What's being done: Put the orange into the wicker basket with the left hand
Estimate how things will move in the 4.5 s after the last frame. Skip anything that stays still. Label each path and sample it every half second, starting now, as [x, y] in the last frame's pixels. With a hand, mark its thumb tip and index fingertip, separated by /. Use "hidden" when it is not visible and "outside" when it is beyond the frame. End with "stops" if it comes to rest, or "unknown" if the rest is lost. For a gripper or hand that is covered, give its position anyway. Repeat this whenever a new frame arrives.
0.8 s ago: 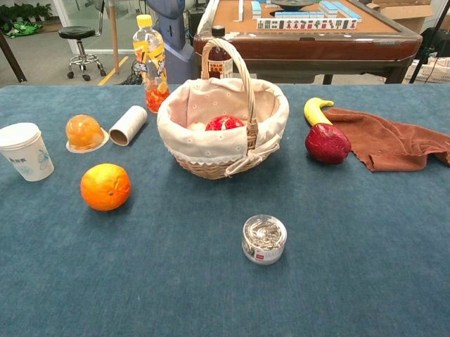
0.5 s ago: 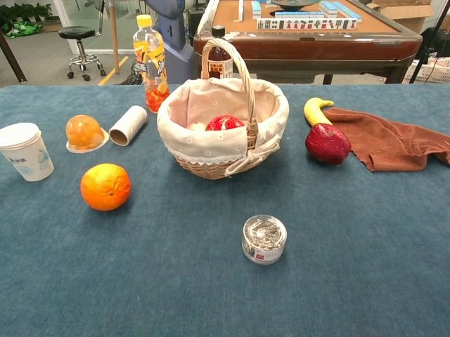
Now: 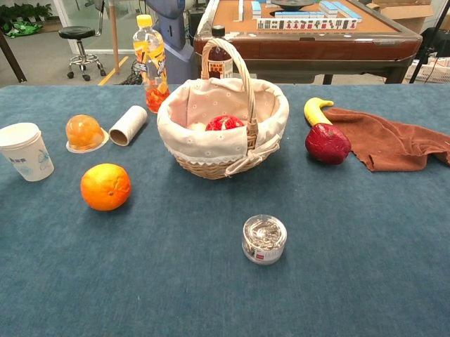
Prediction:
orange: [105, 187] [105, 187] [105, 187] [107, 186] [117, 156] [155, 103] [186, 93] [199, 101] [221, 116] [221, 116]
left robot hand: outside [32, 210]/[91, 133] [70, 213]/[123, 149] [87, 207]/[125, 161] [103, 178]/[129, 133] [144, 131]/[166, 75] [175, 120]/[198, 58] [156, 107]/[176, 9] [32, 125]/[49, 41] outside

